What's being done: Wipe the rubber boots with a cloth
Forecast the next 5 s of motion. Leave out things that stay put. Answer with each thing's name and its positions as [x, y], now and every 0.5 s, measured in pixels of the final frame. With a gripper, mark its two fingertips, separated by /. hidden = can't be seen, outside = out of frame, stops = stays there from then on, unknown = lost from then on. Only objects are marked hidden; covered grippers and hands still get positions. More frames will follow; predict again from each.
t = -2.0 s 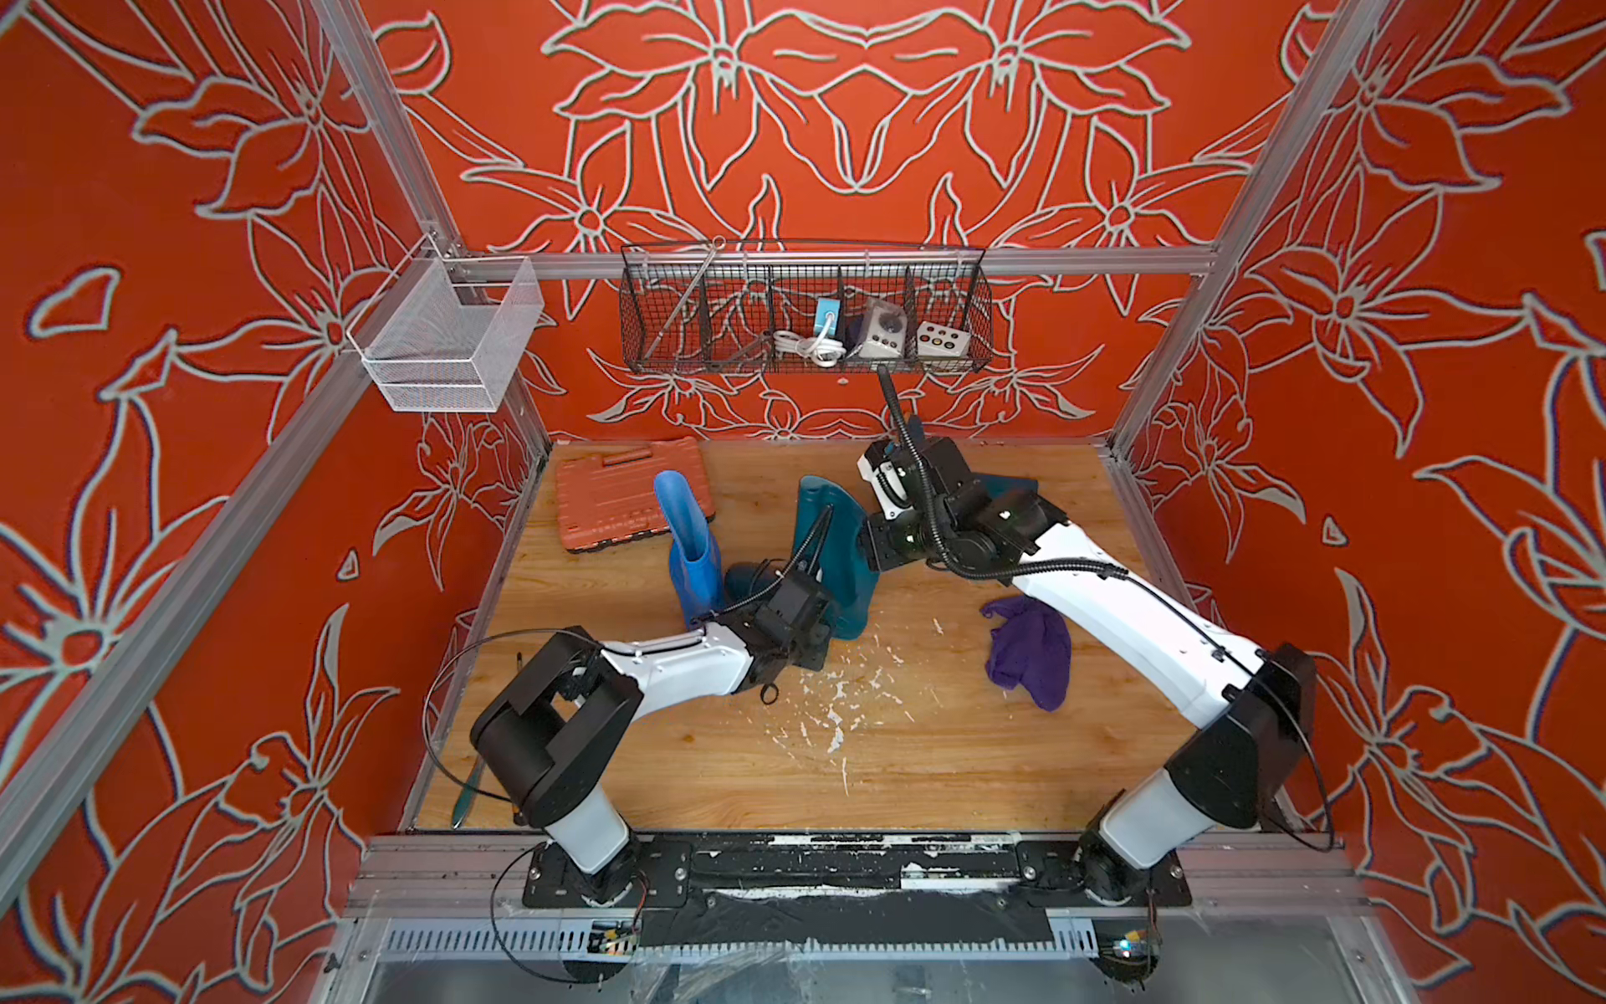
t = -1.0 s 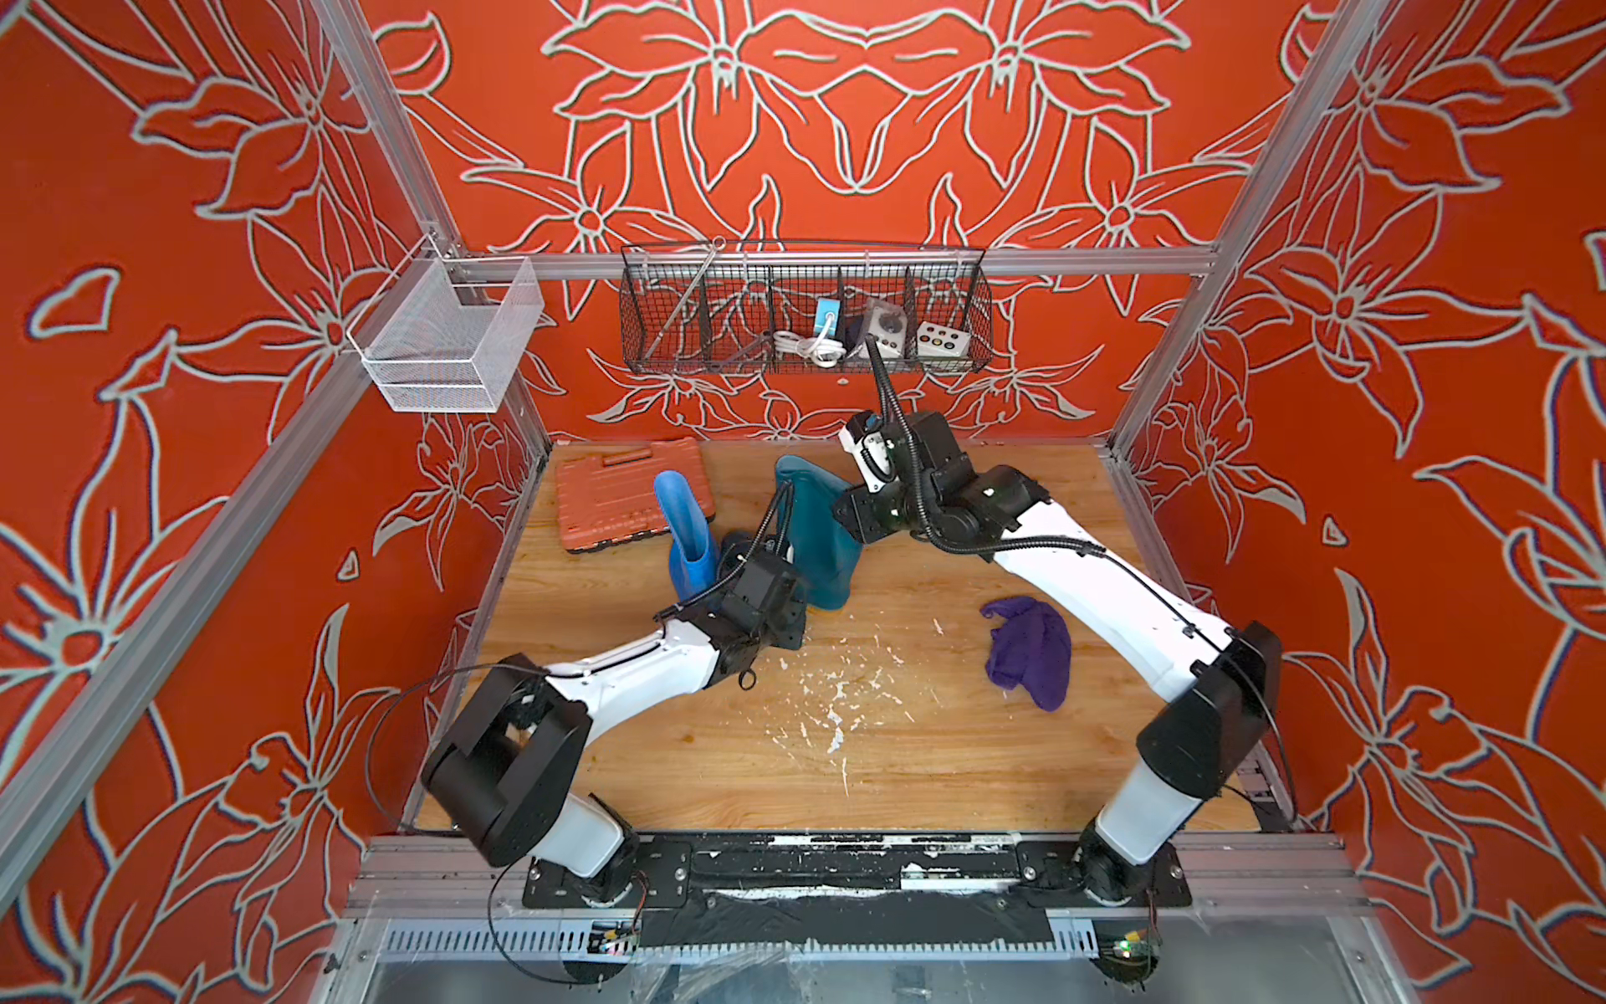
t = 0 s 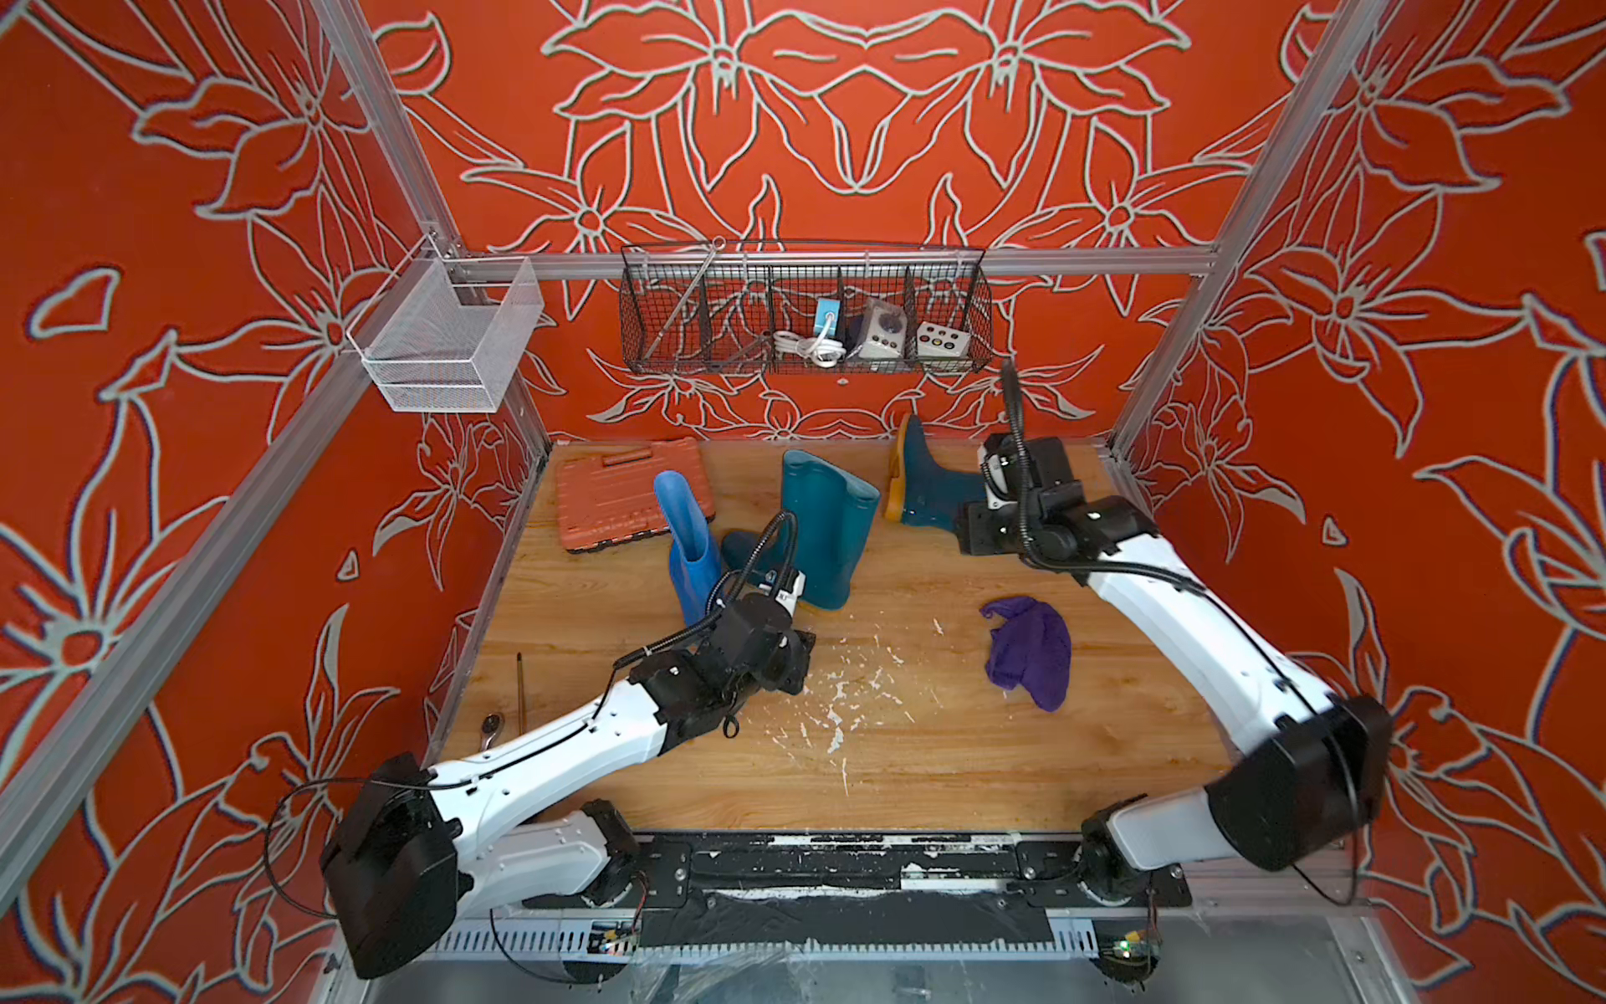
teal boot with yellow sole: [961, 494] [962, 494] [965, 494] [988, 525] [1061, 530] [938, 666] [899, 689] stops
purple cloth: [1026, 648] [1026, 648] [1026, 648] [1026, 648] [1026, 648] [1026, 648] [1026, 648] [1025, 649] [1022, 650] [1008, 641] [947, 659]
left gripper: [785, 635]/[808, 648] [785, 637]/[808, 649] [783, 633]/[806, 646] [778, 638]/[800, 651] [760, 659]/[782, 673] [758, 671]/[775, 689] [756, 680]/[771, 698] [770, 692]/[781, 713] [786, 697]/[793, 721] [808, 699]/[815, 724] [818, 700]/[828, 725]
right gripper: [959, 522]/[966, 550] [899, 514]/[910, 539] [889, 512]/[903, 533] [940, 545]/[958, 564] [981, 569]/[993, 599] [882, 712]/[899, 742] [849, 707]/[867, 735] [979, 641]/[982, 667] [1017, 619]/[1019, 639] [1001, 621]/[1004, 638] [943, 649]/[947, 664]

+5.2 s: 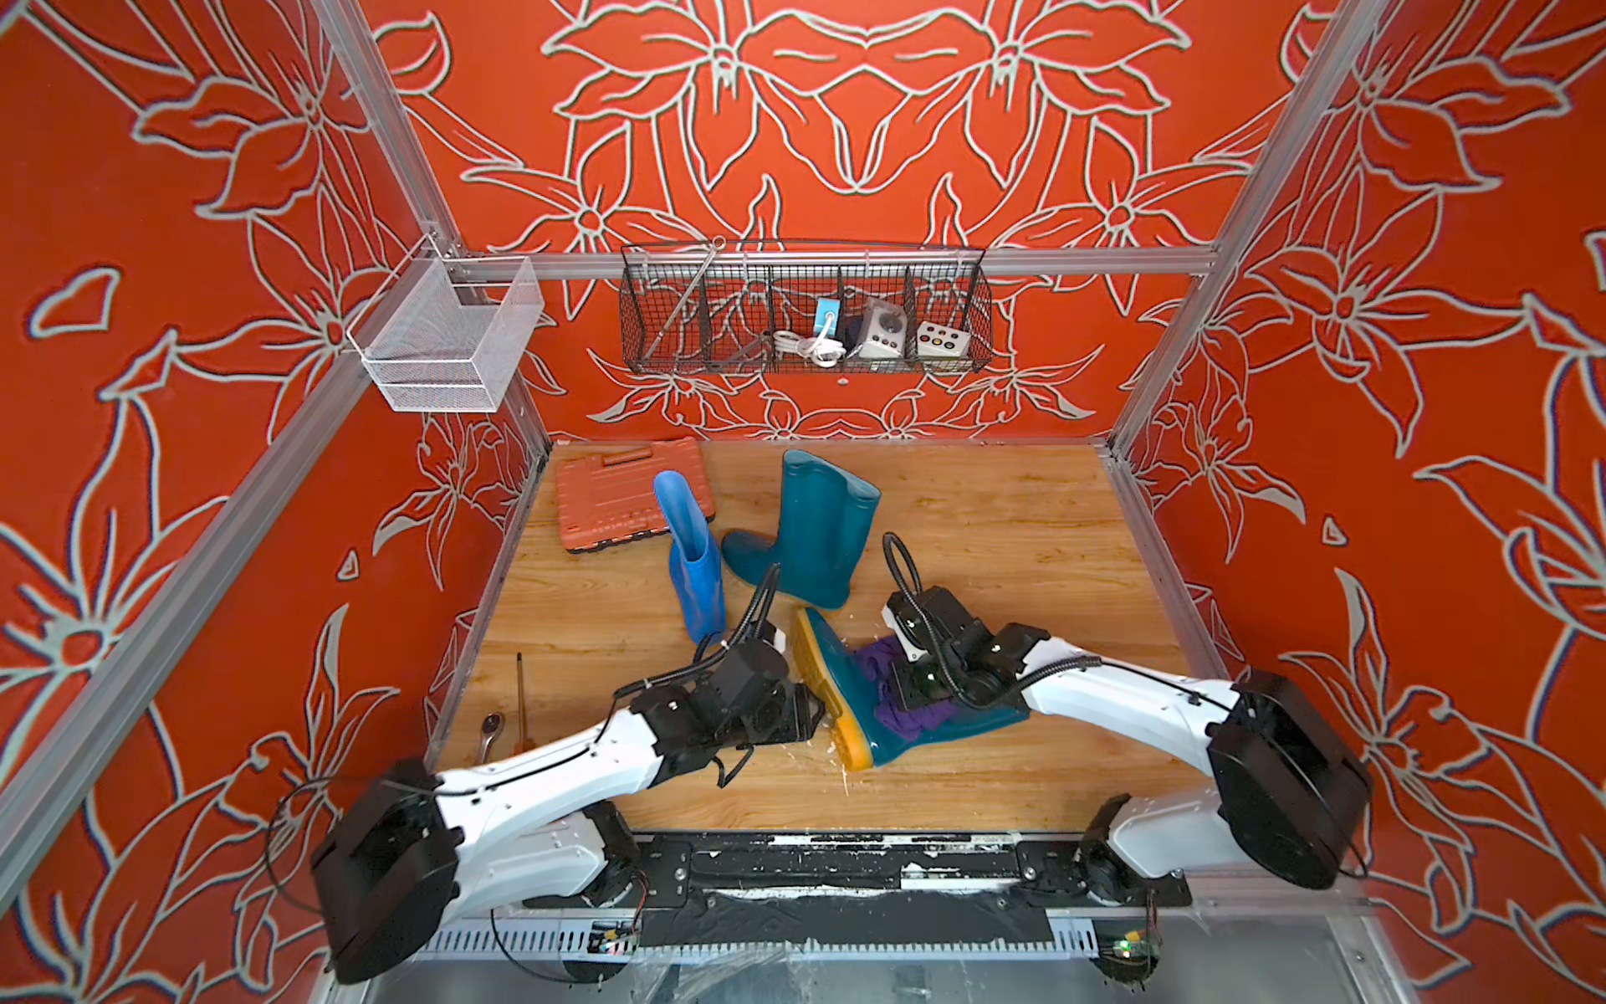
right gripper: [898, 673]/[903, 688] [878, 690]/[883, 705] [876, 693]/[881, 708] [926, 688]/[928, 703] [916, 680]/[918, 695] [901, 677]/[904, 692] [882, 678]/[886, 693] [942, 660]/[945, 675] [931, 653]/[935, 668] [900, 669]/[904, 684] [884, 684]/[889, 699]

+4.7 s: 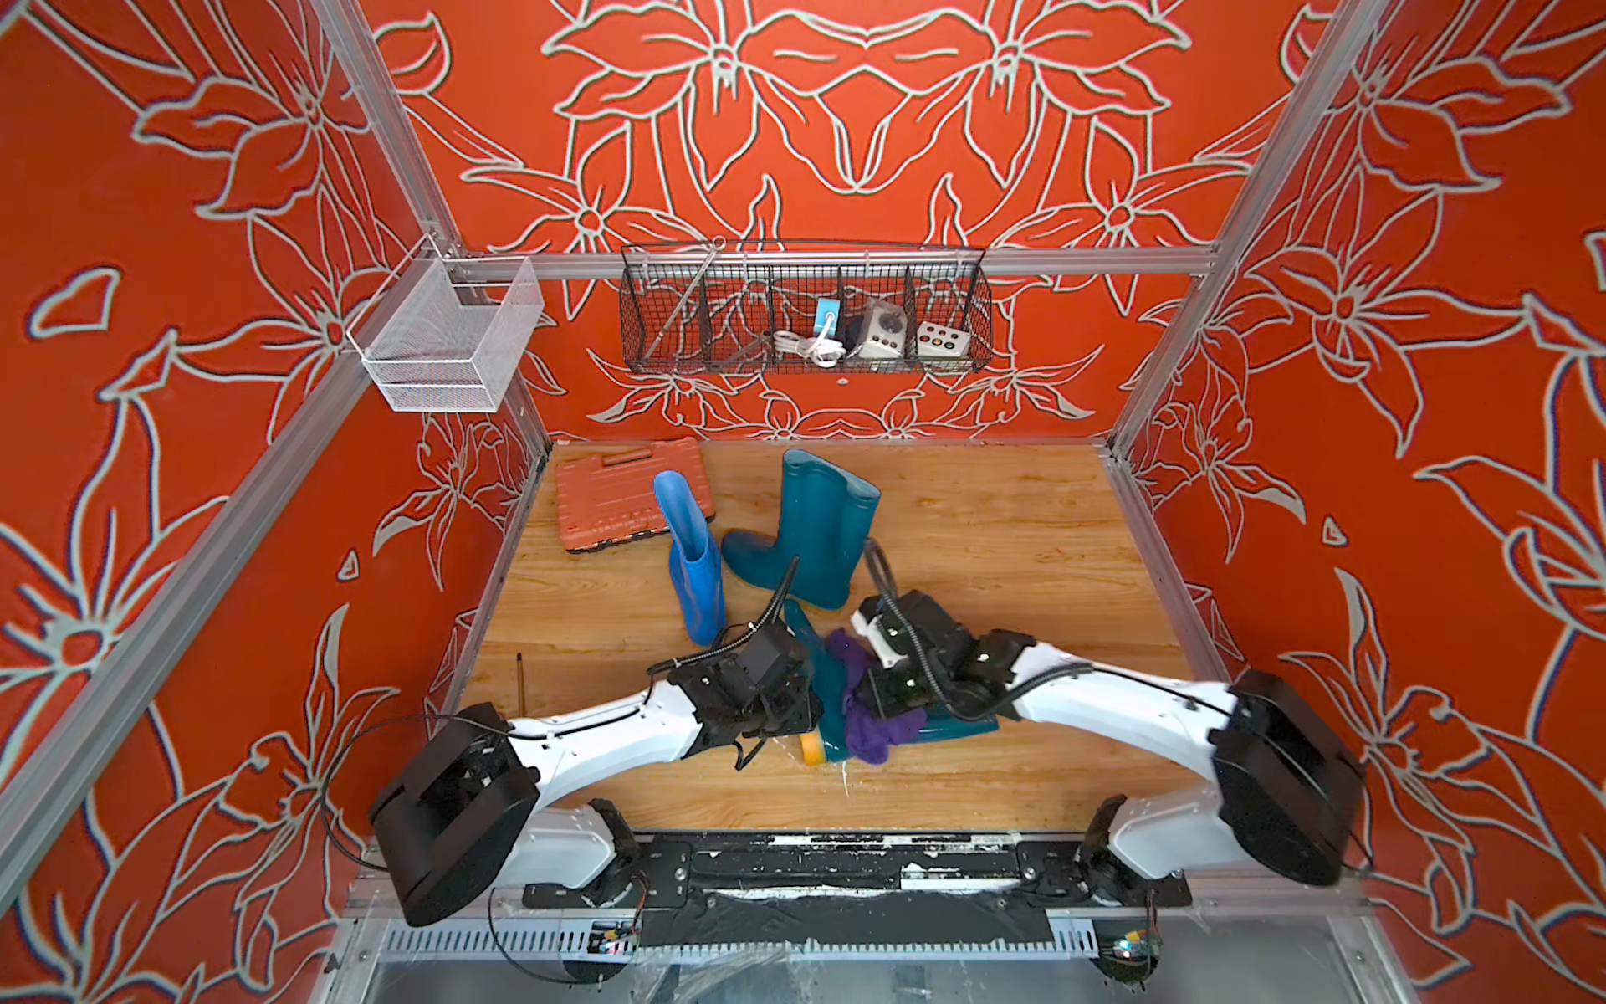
purple cloth: [868, 695] [902, 690] [937, 685] [971, 680] [900, 781] [891, 770] [908, 715] [930, 703] [952, 690] [896, 734] [949, 705]
left gripper: [813, 700]/[818, 728] [814, 699]/[818, 727] [815, 699]/[818, 726] [816, 698]/[818, 725] [809, 712]/[816, 737] [822, 719]/[827, 744] [817, 716]/[821, 741] [812, 717]/[812, 742] [807, 718]/[802, 743] [807, 718]/[802, 743] [819, 738]/[814, 763]
right gripper: [863, 685]/[868, 700] [898, 683]/[902, 698] [933, 680]/[937, 695] [969, 678]/[971, 693] [886, 765]/[893, 780] [882, 761]/[889, 776] [914, 719]/[918, 734] [940, 709]/[943, 724] [966, 700]/[968, 715] [909, 740]/[914, 755] [965, 718]/[968, 733]

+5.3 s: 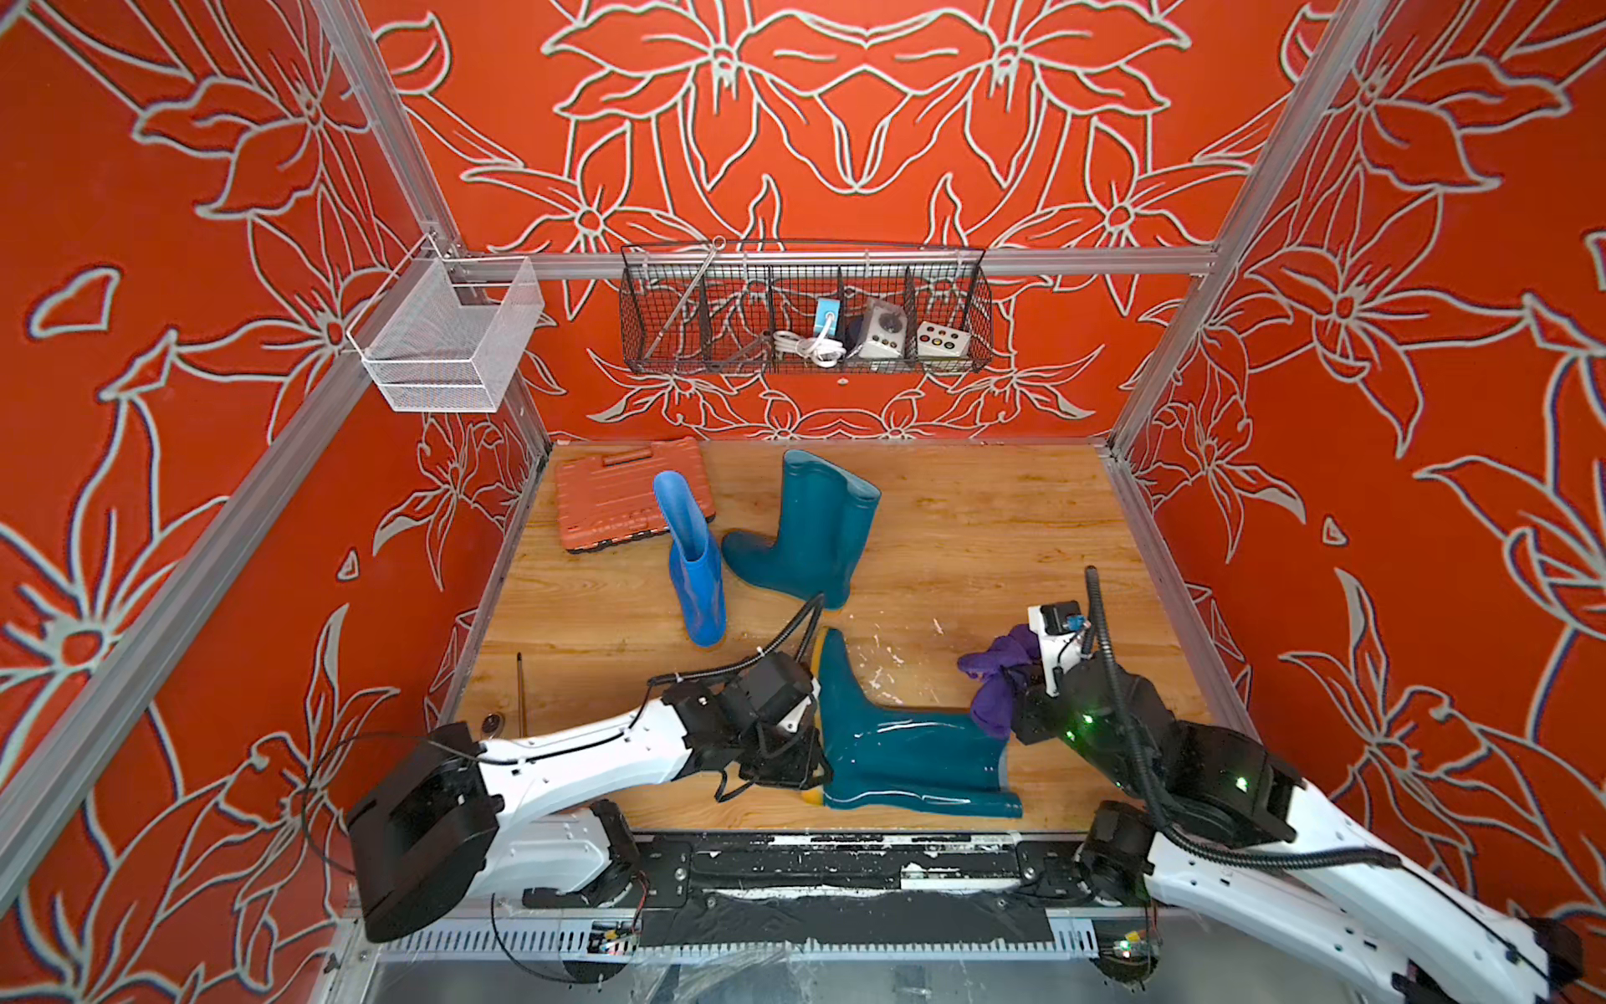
teal boot with yellow sole: [903, 745] [961, 758] stops
purple cloth: [1001, 675] [956, 668] [921, 658] [931, 695] [926, 673] [921, 651] [922, 661] [916, 701] [900, 698] [909, 675] [923, 663]
left gripper: [828, 753]/[823, 778] [886, 725]/[873, 756] [876, 728]/[863, 758] [876, 728]/[863, 758] [878, 727]/[865, 756] [880, 726]/[867, 754] [880, 722]/[866, 749] [863, 719]/[848, 744] [837, 714]/[821, 741] stops
right gripper: [1019, 693]/[1021, 708] [966, 663]/[969, 678] [928, 645]/[931, 660] [949, 688]/[951, 703] [943, 664]/[945, 679] [937, 639]/[939, 655] [938, 649]/[940, 664] [931, 693]/[934, 708] [915, 693]/[918, 708] [925, 671]/[928, 686] [943, 660]/[945, 675]

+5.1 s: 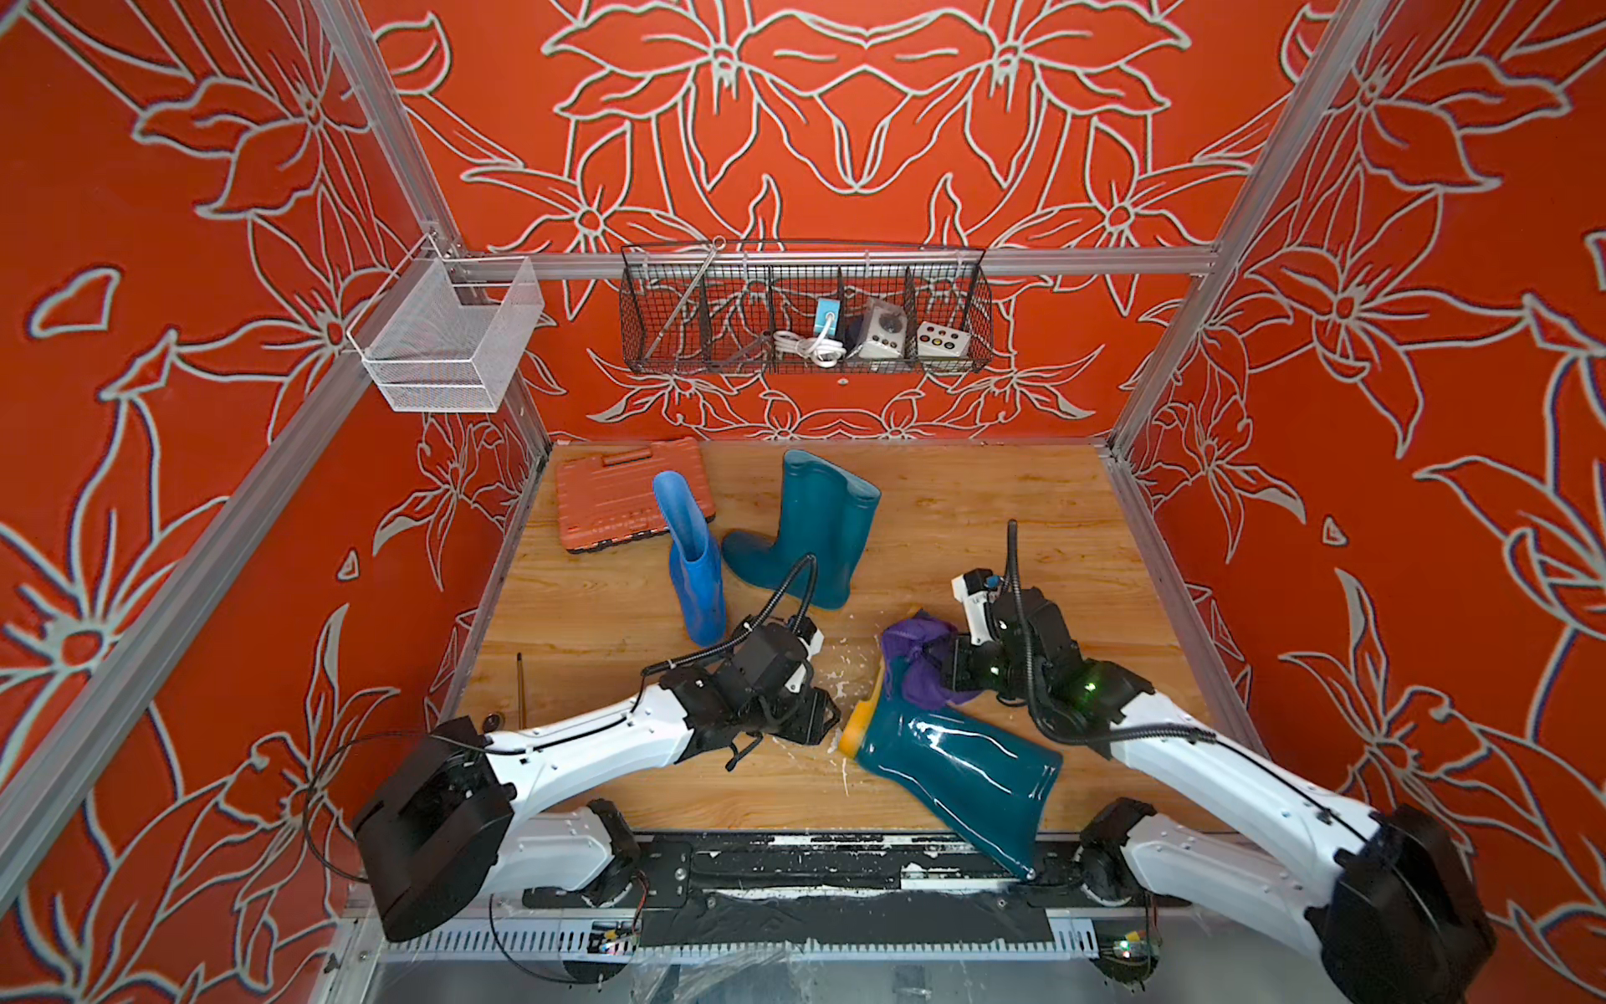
teal boot with yellow sole: [956, 761] [950, 755] [943, 747] [930, 733] [920, 718] [924, 682] [999, 670] [904, 679] [861, 693] [878, 699] [894, 696]
purple cloth: [926, 660] [919, 674] [968, 659] [1006, 660] [1011, 665] [1058, 623] [1119, 577] [1058, 633] [1008, 684] [997, 667] [1012, 652]
left gripper: [841, 713]/[826, 740] [862, 722]/[849, 747] [910, 763]/[896, 791] [1002, 812]/[990, 842] [1045, 807]/[1037, 840] [1049, 730]/[1035, 763] [1041, 625]/[1024, 655] [869, 682]/[877, 711] [794, 714]/[812, 742] [821, 719]/[838, 745] [803, 709]/[807, 738]
right gripper: [946, 658]/[949, 673] [934, 666]/[937, 681] [980, 649]/[982, 664] [1016, 650]/[1019, 665] [1021, 655]/[1024, 670] [1072, 621]/[1075, 636] [1132, 587]/[1134, 602] [1073, 629]/[1075, 644] [1017, 668]/[1020, 683] [995, 647]/[997, 662] [1009, 636]/[1011, 651]

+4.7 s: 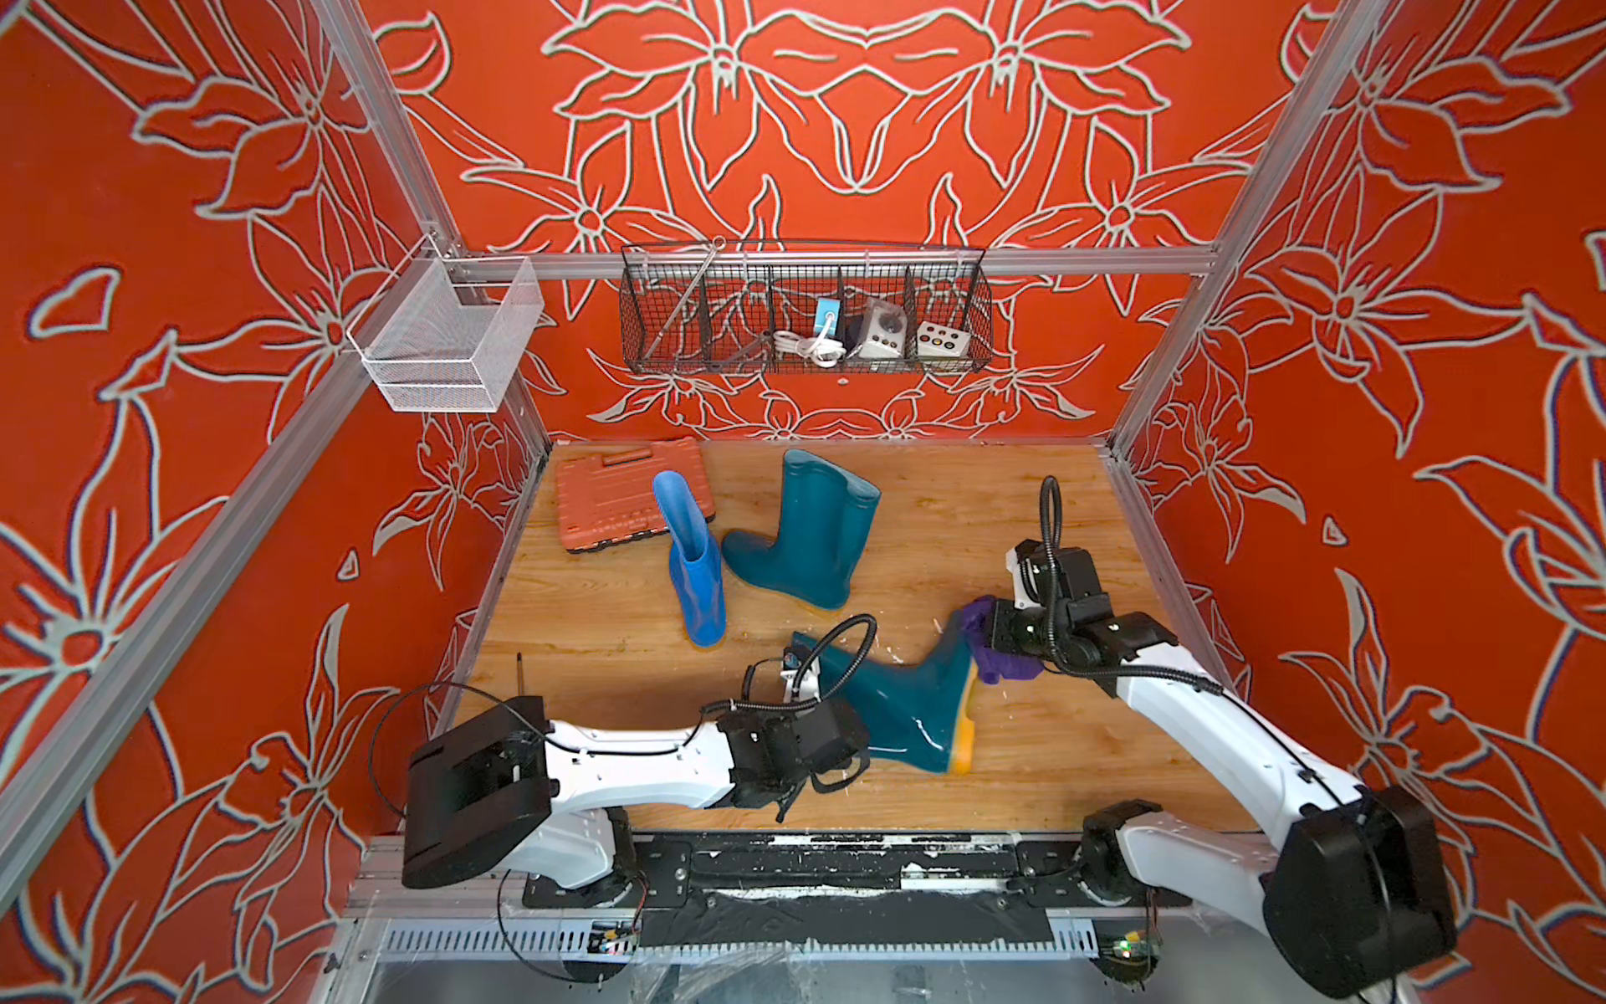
purple cloth: [1001, 643] [1019, 658] [1014, 668] [1004, 633] [882, 666] [890, 665] [841, 678] [817, 685] [825, 685] [899, 673] [870, 676]
left gripper: [841, 718]/[858, 743] [778, 703]/[773, 735] [813, 698]/[808, 723] [811, 715]/[803, 738] [827, 720]/[818, 742] [823, 722]/[814, 745] [809, 728]/[801, 750] stops
right gripper: [994, 622]/[996, 638] [1019, 645]/[1021, 660] [1009, 655]/[1011, 670] [1001, 622]/[1004, 638] [874, 654]/[880, 669] [900, 654]/[906, 669] [845, 661]/[852, 676] [816, 664]/[823, 679] [824, 663]/[832, 678] [895, 646]/[902, 661] [891, 661]/[896, 676]

